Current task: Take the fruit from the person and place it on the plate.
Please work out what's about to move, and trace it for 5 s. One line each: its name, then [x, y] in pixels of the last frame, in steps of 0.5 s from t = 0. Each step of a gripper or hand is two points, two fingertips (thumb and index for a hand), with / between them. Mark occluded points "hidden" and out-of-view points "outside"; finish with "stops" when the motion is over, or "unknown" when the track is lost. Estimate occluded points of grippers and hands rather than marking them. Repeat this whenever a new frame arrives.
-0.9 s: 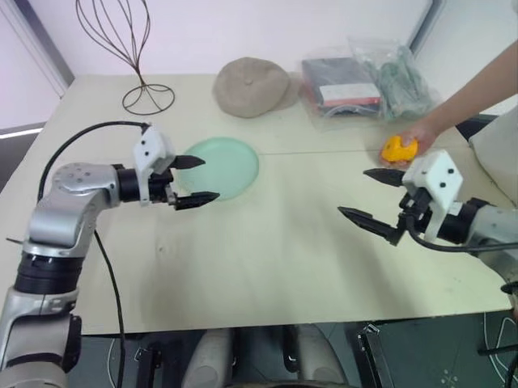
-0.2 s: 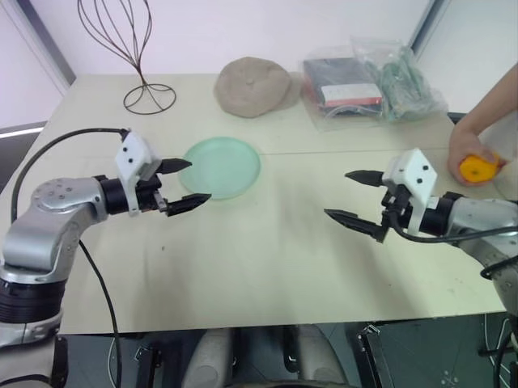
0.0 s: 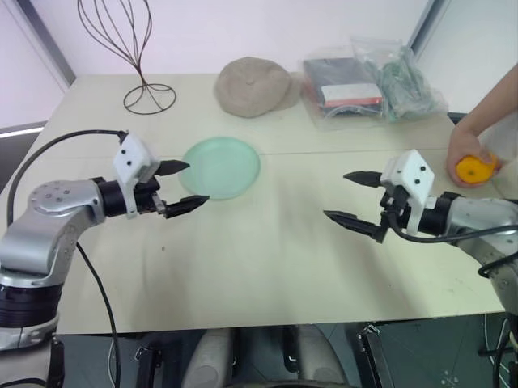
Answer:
orange fruit: [476, 167] [474, 165] [320, 91] [290, 88] [283, 96] [282, 98] [280, 98] [277, 95] [253, 146] [223, 154] [220, 167]
left gripper: [190, 165]/[210, 197] [189, 166]/[208, 197] [190, 162]/[210, 194] [191, 162]/[212, 193] [192, 162]/[213, 192] [192, 162]/[213, 193] [191, 164]/[213, 194] [191, 163]/[213, 194] [167, 156]/[193, 183] [159, 156]/[186, 183] [159, 159]/[186, 187]
right gripper: [342, 176]/[323, 211] [344, 174]/[324, 209] [343, 167]/[322, 203] [316, 131]/[288, 144] [310, 112]/[280, 115] [303, 105]/[273, 107] [294, 102]/[265, 105] [287, 98]/[259, 100] [259, 143]/[239, 154] [227, 147]/[211, 162] [229, 148]/[212, 166]
human hand: [490, 162]/[460, 181] [483, 158]/[456, 180] [332, 78]/[297, 91] [304, 75]/[267, 87] [297, 84]/[259, 96] [294, 86]/[256, 98] [293, 86]/[255, 97] [289, 83]/[252, 92] [390, 61]/[376, 50] outside outside

